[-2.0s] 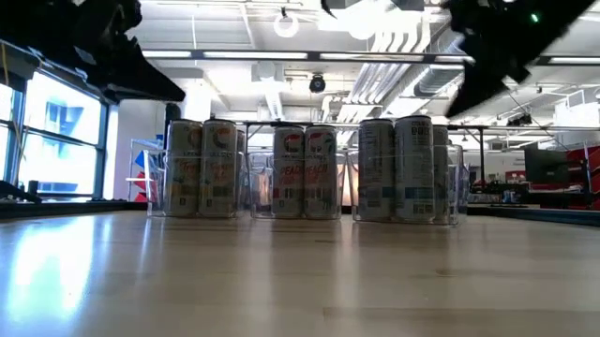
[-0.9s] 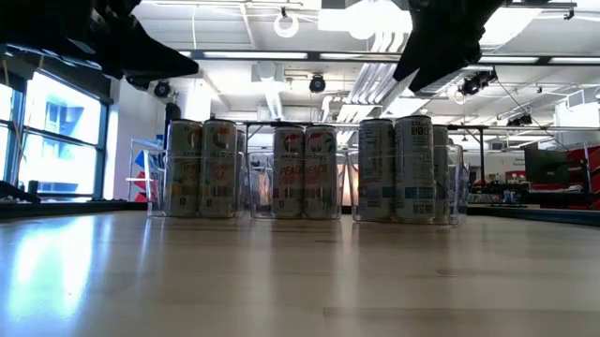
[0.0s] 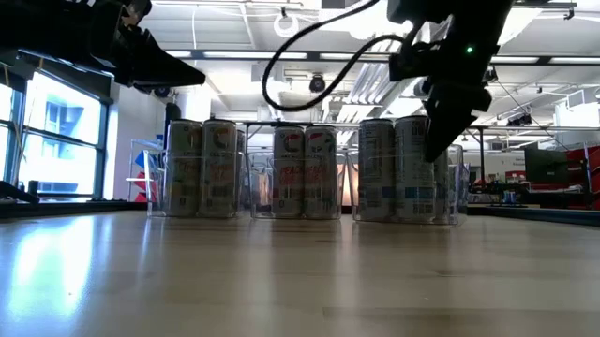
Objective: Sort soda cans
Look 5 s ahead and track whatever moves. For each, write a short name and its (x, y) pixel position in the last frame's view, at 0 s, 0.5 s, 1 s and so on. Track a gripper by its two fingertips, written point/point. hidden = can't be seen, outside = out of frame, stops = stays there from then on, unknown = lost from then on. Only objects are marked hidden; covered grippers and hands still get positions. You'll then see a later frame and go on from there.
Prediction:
clear bin of orange-label cans: (197, 183) (193, 183) (189, 183) (186, 183) (185, 183) (183, 183) (182, 183) (182, 183) (190, 183) (200, 183) (198, 183)
clear bin of peach-label cans: (296, 185) (293, 185) (289, 185) (286, 185) (284, 185) (283, 185) (282, 185) (283, 185) (290, 185) (304, 186) (310, 186)
clear bin of blue-label cans: (408, 185) (400, 186) (393, 187) (387, 187) (386, 187) (384, 187) (383, 187) (383, 187) (389, 187) (400, 187) (407, 187)
robot's left gripper: (206, 79)/(206, 79) (206, 78)/(206, 78) (204, 85)/(204, 85) (206, 90)/(206, 90) (176, 91)/(176, 91) (112, 120)/(112, 120) (104, 155)/(104, 155) (120, 183)/(120, 183) (146, 203)/(146, 203) (173, 208)/(173, 208) (175, 200)/(175, 200)
robot's right gripper: (426, 162)/(425, 156) (445, 162)/(445, 162) (438, 168)/(438, 167) (418, 174)/(417, 172) (423, 153)/(415, 146) (446, 128)/(442, 128) (464, 132)/(458, 134) (469, 128)/(463, 130) (468, 127)/(462, 130) (463, 121)/(458, 125) (455, 119)/(453, 123)

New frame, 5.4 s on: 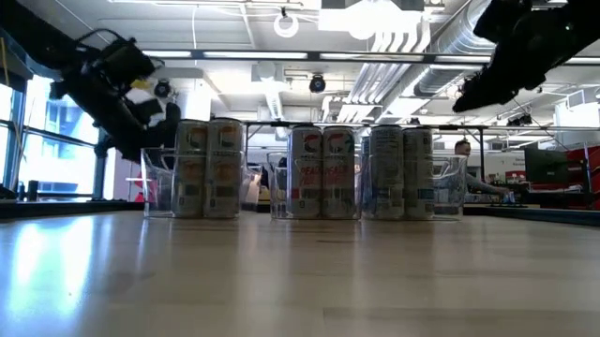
robot's left gripper: (165, 174)/(165, 174) (177, 121)/(177, 121) (185, 92)/(185, 92) (190, 76)/(190, 76) (190, 75)/(190, 75) (178, 78)/(178, 78) (161, 90)/(161, 90) (160, 90)/(160, 90) (158, 81)/(158, 81) (146, 68)/(146, 68) (142, 64)/(142, 64)
robot's right gripper: (454, 106)/(452, 112) (431, 62)/(431, 62) (436, 43)/(436, 43) (462, 63)/(462, 63) (489, 69)/(489, 69) (488, 80)/(488, 80) (488, 81)/(488, 81) (488, 82)/(488, 82) (496, 78)/(496, 78) (512, 69)/(512, 69) (512, 69)/(512, 69)

